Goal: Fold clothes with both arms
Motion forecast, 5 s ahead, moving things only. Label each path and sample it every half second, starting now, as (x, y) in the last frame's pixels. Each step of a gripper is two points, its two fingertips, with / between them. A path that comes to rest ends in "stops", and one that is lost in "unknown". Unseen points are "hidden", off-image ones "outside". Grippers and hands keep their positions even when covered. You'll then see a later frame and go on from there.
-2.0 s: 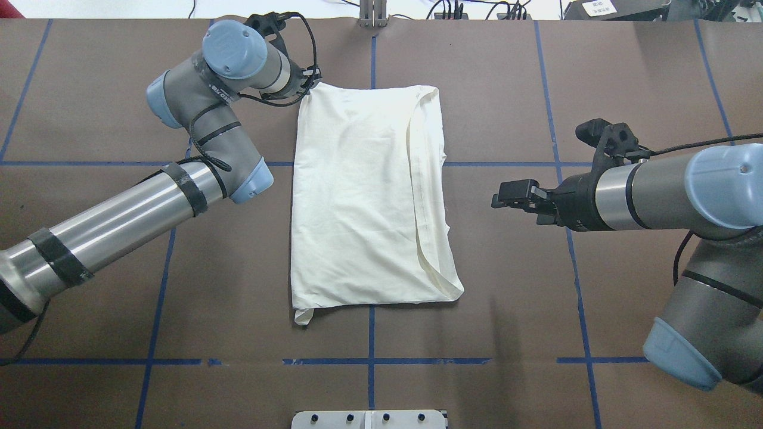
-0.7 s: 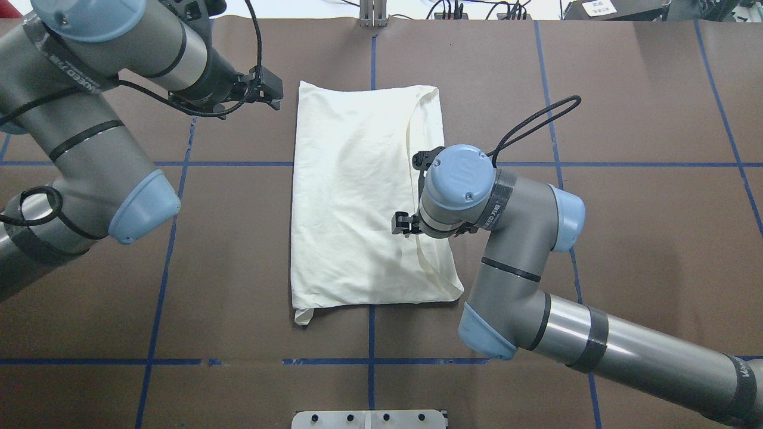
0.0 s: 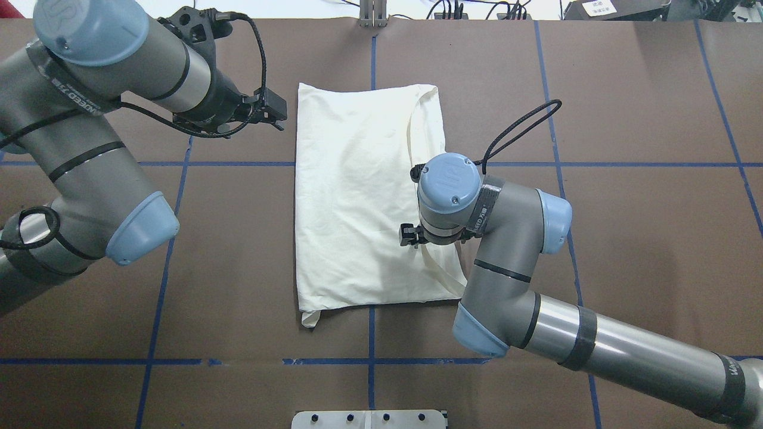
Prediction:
robot's left gripper: (231, 132)/(280, 125) (233, 134)/(282, 127) (237, 136)/(285, 130) (241, 139)/(290, 133) (246, 145)/(295, 139) (273, 213)/(319, 197) (301, 288)/(338, 266) (292, 308)/(327, 288) (296, 311)/(322, 296) (305, 308)/(314, 303) (311, 305)/(315, 303)
robot's right gripper: (418, 245)/(460, 240) (422, 239)/(464, 234) (427, 234)/(470, 229) (446, 222)/(488, 216) (471, 194)/(514, 187) (448, 182)/(494, 176) (439, 183)/(487, 181) (437, 183)/(485, 181) (438, 183)/(486, 182) (439, 183)/(487, 182) (435, 192)/(484, 193)

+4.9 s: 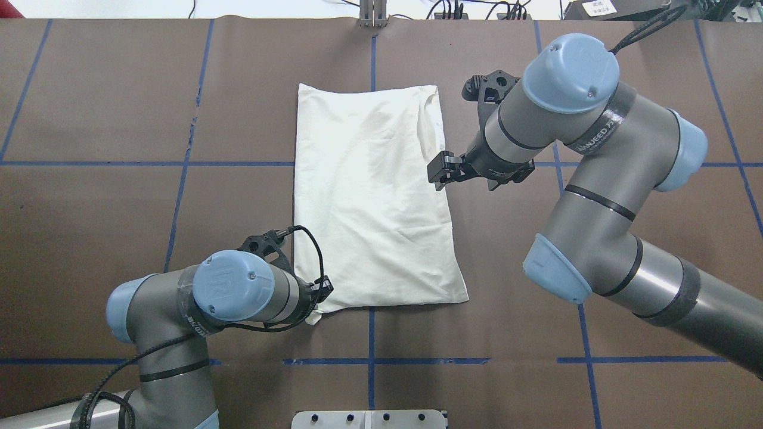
cream white shirt: (373, 200) (373, 203) (373, 203) (373, 203) (373, 203) (373, 203) (372, 202) (372, 201) (370, 207) (370, 223) (373, 244)
robot's left gripper: (310, 305)/(313, 304) (314, 305)/(317, 303) (315, 305)/(319, 304) (317, 306)/(320, 304) (315, 306)/(319, 305) (315, 306)/(319, 305) (315, 307)/(319, 305) (316, 306)/(320, 305) (318, 306)/(322, 305) (322, 323)/(326, 322) (319, 351)/(323, 350)
robot's right gripper: (438, 187)/(487, 187) (418, 219)/(464, 235) (420, 277)/(461, 302) (427, 290)/(466, 314) (424, 284)/(462, 308) (420, 281)/(459, 305) (422, 283)/(455, 303) (427, 281)/(441, 290) (429, 282)/(431, 283) (426, 302)/(428, 303) (421, 330)/(423, 331)

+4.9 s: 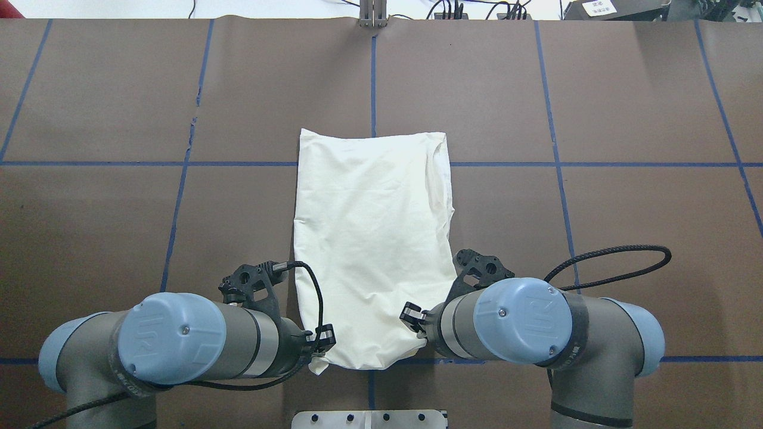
cream white shirt: (373, 248) (373, 229) (374, 203) (373, 191) (374, 186) (374, 186) (374, 186) (374, 186) (374, 186) (370, 198) (365, 210)
robot's left gripper: (318, 349)/(322, 348) (329, 309)/(333, 308) (324, 190)/(328, 188) (315, 145)/(319, 143) (304, 123)/(328, 108) (276, 124)/(312, 107) (285, 154)/(319, 134) (301, 173)/(332, 152) (318, 198)/(348, 178) (307, 238)/(337, 220) (326, 281)/(357, 264)
robot's right gripper: (422, 331)/(424, 332) (420, 283)/(422, 284) (425, 188)/(427, 189) (417, 151)/(419, 152) (411, 129)/(430, 145) (429, 89)/(464, 116) (454, 66)/(491, 90) (465, 58)/(503, 81) (467, 55)/(505, 79) (468, 54)/(506, 78) (474, 53)/(512, 76)

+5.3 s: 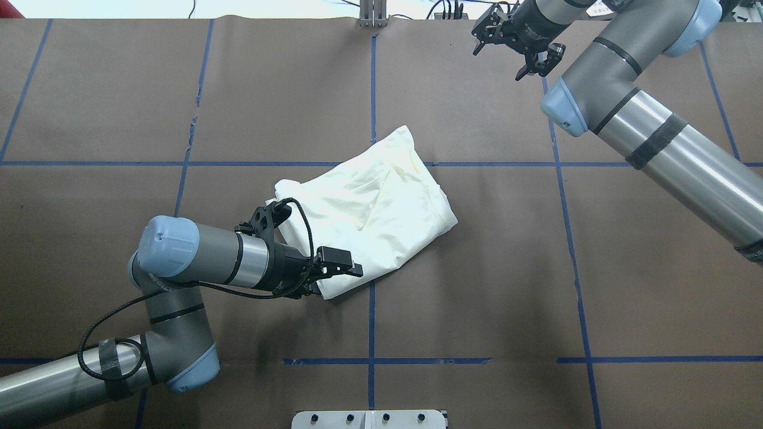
robot's left gripper: (329, 288)/(360, 271) (283, 246)/(313, 228) (152, 146)/(180, 136) outside/(3, 51) outside outside outside outside outside outside outside
robot's right gripper: (477, 54)/(516, 77) (481, 55)/(520, 77) (544, 58)/(587, 72) (682, 82)/(731, 79) outside outside outside outside stops

